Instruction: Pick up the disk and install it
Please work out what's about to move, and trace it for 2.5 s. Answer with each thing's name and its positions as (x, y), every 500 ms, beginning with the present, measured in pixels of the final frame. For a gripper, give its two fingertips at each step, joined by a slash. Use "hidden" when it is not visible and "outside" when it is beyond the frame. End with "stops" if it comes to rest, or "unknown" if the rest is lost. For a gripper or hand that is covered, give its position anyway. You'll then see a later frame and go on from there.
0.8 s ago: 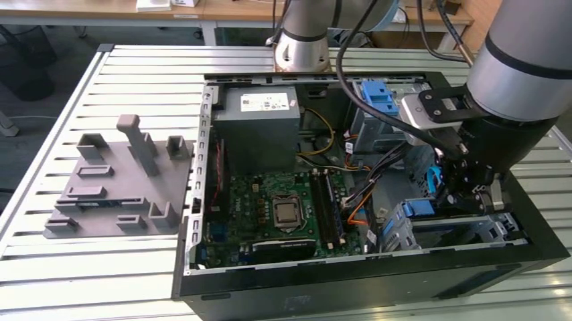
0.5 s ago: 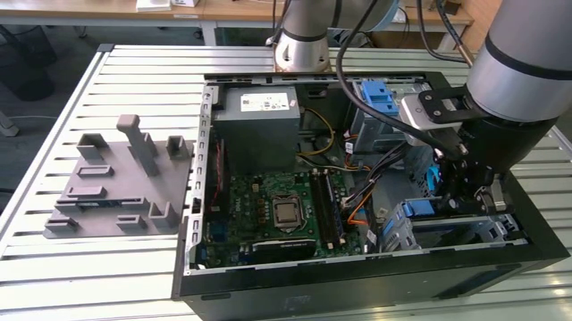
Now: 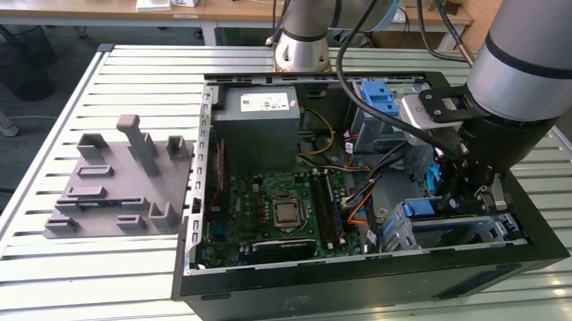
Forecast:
gripper: (443, 193)/(449, 206) (442, 189)/(451, 209) (443, 186)/(454, 208) (446, 183)/(457, 204) (450, 187)/(455, 197) (453, 192)/(453, 192)

